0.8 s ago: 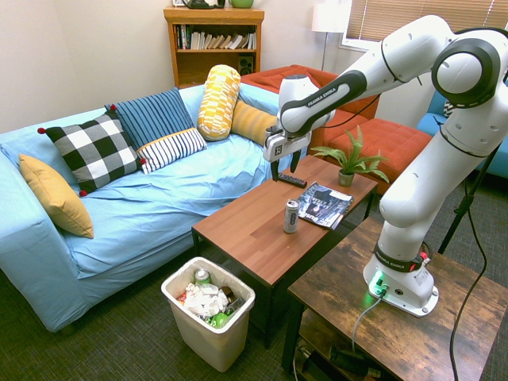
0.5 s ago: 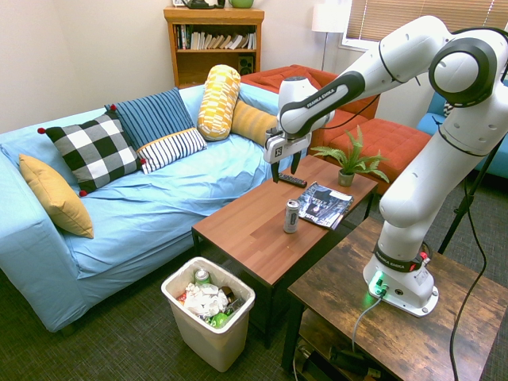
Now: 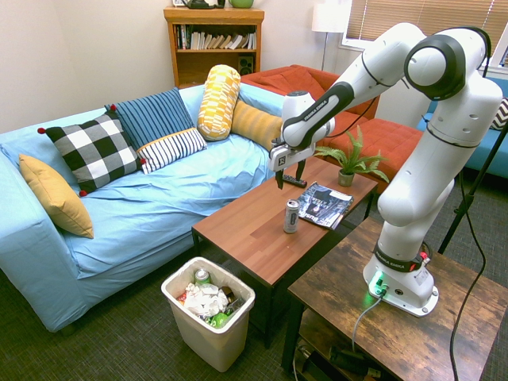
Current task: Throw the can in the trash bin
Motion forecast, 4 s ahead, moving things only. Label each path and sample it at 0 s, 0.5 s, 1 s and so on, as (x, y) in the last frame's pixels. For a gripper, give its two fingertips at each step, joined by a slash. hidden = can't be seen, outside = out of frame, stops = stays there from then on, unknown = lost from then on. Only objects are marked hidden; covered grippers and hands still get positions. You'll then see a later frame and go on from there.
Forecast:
silver drink can: (291, 216) (291, 216) (291, 216) (291, 216) (291, 216) (288, 217) (278, 207) (252, 202) (224, 221)
robot gripper: (281, 189)/(298, 180) (283, 198)/(301, 190) (283, 205)/(301, 197) (281, 211)/(299, 202) (280, 216)/(298, 207) (282, 215)/(294, 208) (272, 207)/(283, 199) (246, 203)/(257, 193) (219, 223)/(229, 212)

